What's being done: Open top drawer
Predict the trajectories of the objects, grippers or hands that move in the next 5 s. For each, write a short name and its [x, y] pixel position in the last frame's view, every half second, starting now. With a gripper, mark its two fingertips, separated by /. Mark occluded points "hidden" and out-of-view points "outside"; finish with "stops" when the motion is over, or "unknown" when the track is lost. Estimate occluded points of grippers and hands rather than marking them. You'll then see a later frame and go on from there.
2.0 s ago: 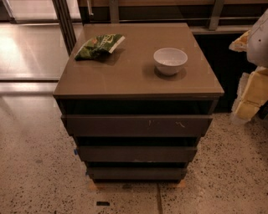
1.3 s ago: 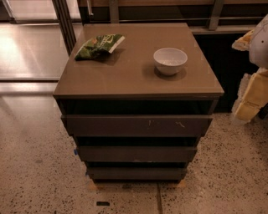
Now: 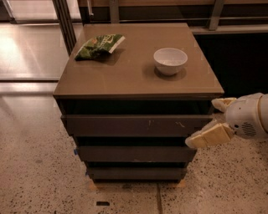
robot gripper: [187, 143]/[212, 102] [191, 130]/[204, 112] [197, 121]/[198, 118] [195, 120]/[197, 117] [191, 117]/[193, 114] [191, 113]/[194, 110] [191, 113]/[193, 110] [185, 113]/[188, 110] [176, 110]/[179, 107] [169, 107]/[172, 104] [166, 108]/[169, 106]

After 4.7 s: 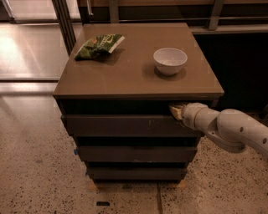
dark gray drawer: [137, 119] [136, 119] [136, 121] [137, 123] [137, 125] [137, 129] [137, 130] [136, 133] stops
robot gripper: [169, 107]/[172, 104] [165, 109]/[167, 107] [164, 111]/[166, 109] [166, 114]/[168, 112] [170, 119]/[172, 117] [174, 124]/[176, 121] [181, 131]/[183, 128] [187, 136]/[188, 133] [189, 139]/[190, 136] [189, 137]/[190, 134] [189, 127]/[190, 125]

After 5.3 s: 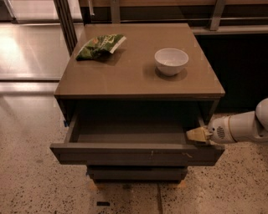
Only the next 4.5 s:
dark gray drawer: [137, 135] [137, 137] [137, 139] [137, 142] [137, 145] stops
robot gripper: [187, 134]/[188, 132] [186, 140]/[187, 137] [185, 144]/[187, 142] [186, 149]/[187, 146] [186, 153]/[188, 150] [189, 144]/[191, 140] [191, 137]/[192, 134] [190, 140]/[195, 132] [187, 149]/[205, 128] [185, 154]/[211, 126]

